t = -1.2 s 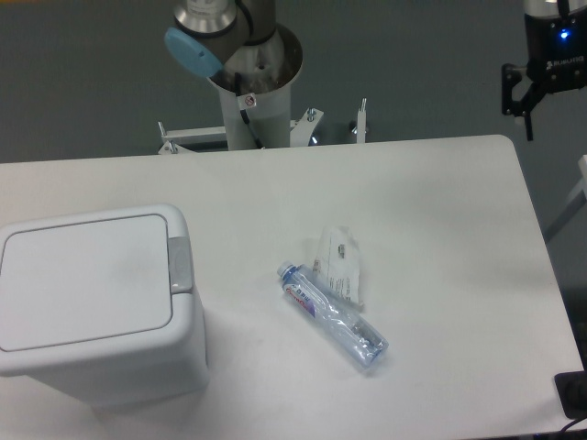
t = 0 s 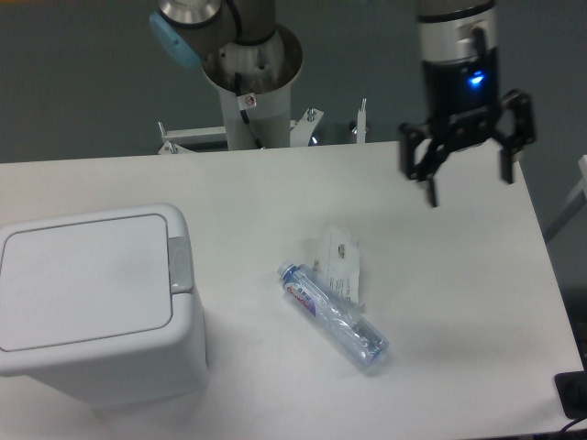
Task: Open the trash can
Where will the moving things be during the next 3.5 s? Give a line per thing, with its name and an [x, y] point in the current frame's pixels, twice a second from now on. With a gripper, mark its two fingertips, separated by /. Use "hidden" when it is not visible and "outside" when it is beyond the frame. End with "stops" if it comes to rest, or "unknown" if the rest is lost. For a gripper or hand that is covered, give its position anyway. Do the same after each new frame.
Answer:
white trash can lid: [85, 281] [85, 281] [85, 281] [85, 281] [85, 281] [85, 281] [54, 286] [23, 290]
gripper: [506, 178]/[437, 200] [326, 251]/[256, 264] [250, 259]/[183, 258] [251, 261]/[185, 261] [251, 263]/[185, 263] [251, 264]/[185, 265] [251, 267]/[187, 268] [278, 261]/[209, 262]

